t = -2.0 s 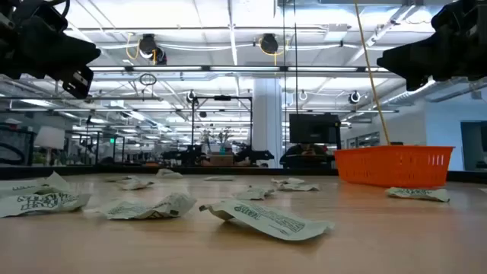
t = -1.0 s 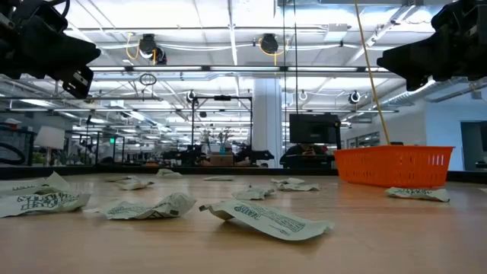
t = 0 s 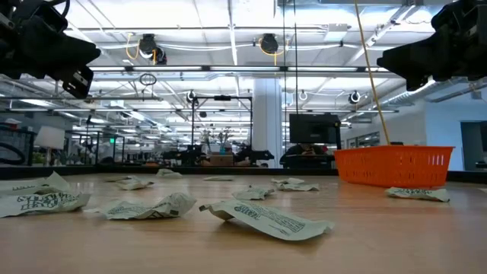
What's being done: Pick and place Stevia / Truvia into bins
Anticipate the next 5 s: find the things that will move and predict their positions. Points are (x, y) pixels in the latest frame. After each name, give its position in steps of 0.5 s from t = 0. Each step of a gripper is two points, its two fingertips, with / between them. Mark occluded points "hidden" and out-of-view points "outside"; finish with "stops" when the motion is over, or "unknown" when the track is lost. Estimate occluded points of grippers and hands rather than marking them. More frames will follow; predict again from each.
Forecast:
green sweetener packet: (485, 190) (485, 190) (485, 190) (485, 190) (485, 190) (485, 190) (485, 190) (485, 190) (476, 150) hidden hidden
robot's left gripper: (98, 52)/(94, 48) (98, 52)/(94, 48) (111, 44)/(109, 40) (121, 61)/(121, 58) (118, 43)/(118, 40) (118, 35)/(118, 33) (122, 50)/(122, 49) (132, 62)/(132, 61) (135, 57)/(136, 56) (139, 53)/(139, 51) (142, 48)/(143, 46)
robot's right gripper: (386, 63)/(382, 69) (386, 63)/(382, 68) (386, 63)/(382, 68) (385, 55)/(381, 63) outside/(363, 4) (485, 80)/(480, 92) outside outside outside (381, 95)/(381, 95) (380, 141)/(380, 141)

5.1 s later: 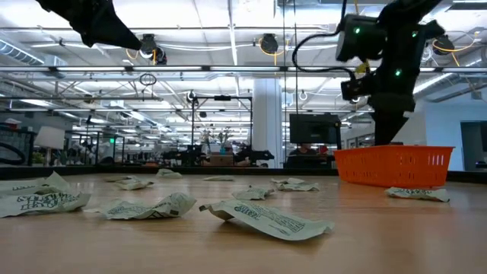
robot's right gripper: (381, 148)/(381, 148) (380, 160)/(379, 159) (363, 131)/(363, 131) (388, 95)/(388, 98) outside outside outside outside outside (414, 109)/(414, 109) (394, 150)/(394, 150)

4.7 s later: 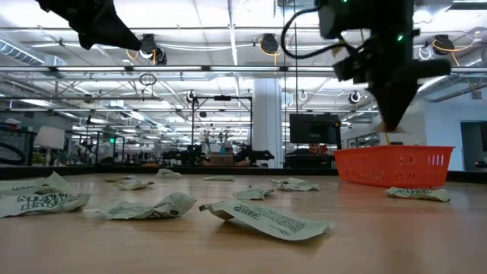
green sweetener packet: (288, 181) (288, 181) (288, 181) (288, 181) (288, 181) (289, 181) (290, 181) (291, 181) (289, 181) (291, 174) (312, 155)
robot's left gripper: (142, 48)/(143, 47) (141, 50)/(142, 48) (141, 50)/(142, 48) (142, 48)/(142, 46) (141, 48)/(142, 46) (141, 48)/(141, 46) (138, 53)/(138, 51) (136, 56)/(136, 54) stops
robot's right gripper: (393, 126)/(393, 126) (400, 162)/(400, 162) (400, 165)/(395, 163) (363, 132)/(359, 132) (291, 143)/(291, 141) (296, 176)/(298, 173) (297, 174)/(297, 174) (295, 127)/(295, 127) (296, 176)/(298, 173) (299, 177)/(300, 176) (308, 135)/(308, 135)

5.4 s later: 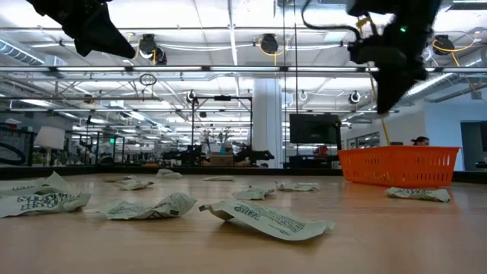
green sweetener packet: (418, 194) (418, 194) (418, 194) (418, 194) (418, 194) (418, 194) (416, 193) (410, 165) (403, 102) hidden hidden
robot's left gripper: (136, 56)/(136, 54) (136, 56)/(136, 54) (136, 56)/(136, 54) (136, 55)/(136, 54) (142, 45)/(142, 43) (142, 45)/(142, 43) (138, 51)/(138, 49) (138, 51)/(138, 49) (138, 51)/(138, 49) (139, 50)/(139, 48) (141, 47)/(141, 45)
robot's right gripper: (384, 113)/(384, 113) (411, 152)/(411, 152) (390, 145)/(392, 145) (343, 70)/(343, 76) (384, 105)/(382, 108) (405, 154)/(399, 154) (404, 187)/(398, 183) (388, 161)/(388, 161) (403, 103)/(403, 103) (420, 152)/(420, 152) (416, 153)/(411, 152)

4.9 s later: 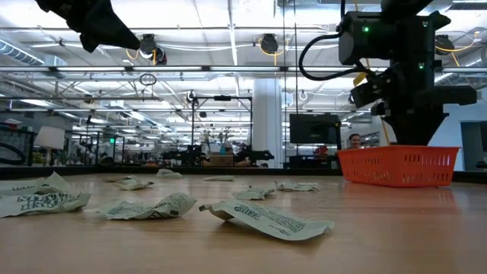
green sweetener packet: (169, 174) (169, 174) (169, 174) (169, 174) (172, 173) (224, 127) hidden hidden hidden hidden hidden
robot's left gripper: (141, 47)/(141, 45) (148, 72)/(148, 71) (153, 110)/(160, 111) (163, 159)/(168, 161) (166, 174)/(168, 175) (222, 125)/(222, 125) (319, 94)/(319, 94) (352, 134)/(352, 134) (344, 142)/(350, 143) (297, 92)/(300, 93) (211, 88)/(210, 86)
robot's right gripper: (415, 153)/(411, 153) (362, 122)/(359, 120) (298, 76)/(301, 78) (298, 55)/(300, 59) (302, 57)/(304, 61) (329, 62)/(332, 68) (338, 45)/(340, 51) (349, 47)/(351, 51) (352, 55)/(355, 59) (353, 52)/(354, 57) (351, 50)/(352, 55)

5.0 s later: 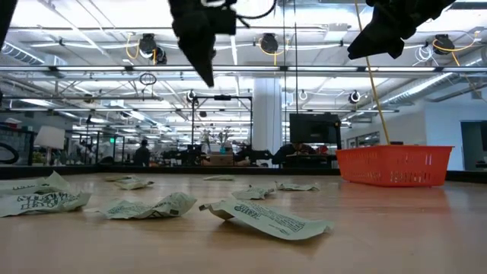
green sweetener packet: (219, 178) (219, 178) (221, 177) (243, 161) (306, 117) hidden hidden hidden hidden hidden hidden
robot's left gripper: (211, 88)/(210, 86) (228, 147)/(229, 148) (225, 178)/(226, 181) (245, 164)/(245, 164) (333, 110)/(333, 110) (379, 141)/(379, 141) (367, 148)/(369, 148) (357, 121)/(363, 119) (214, 105)/(212, 103) (145, 141)/(140, 141) (124, 173)/(119, 175)
robot's right gripper: (351, 50)/(352, 55) (350, 49)/(352, 54) (348, 46)/(349, 51) (348, 46)/(349, 51) (347, 44)/(348, 49) (345, 41)/(347, 47) (346, 40)/(347, 46) (346, 39)/(347, 45) (346, 39)/(347, 45) (347, 44)/(347, 50) (338, 42)/(339, 48)

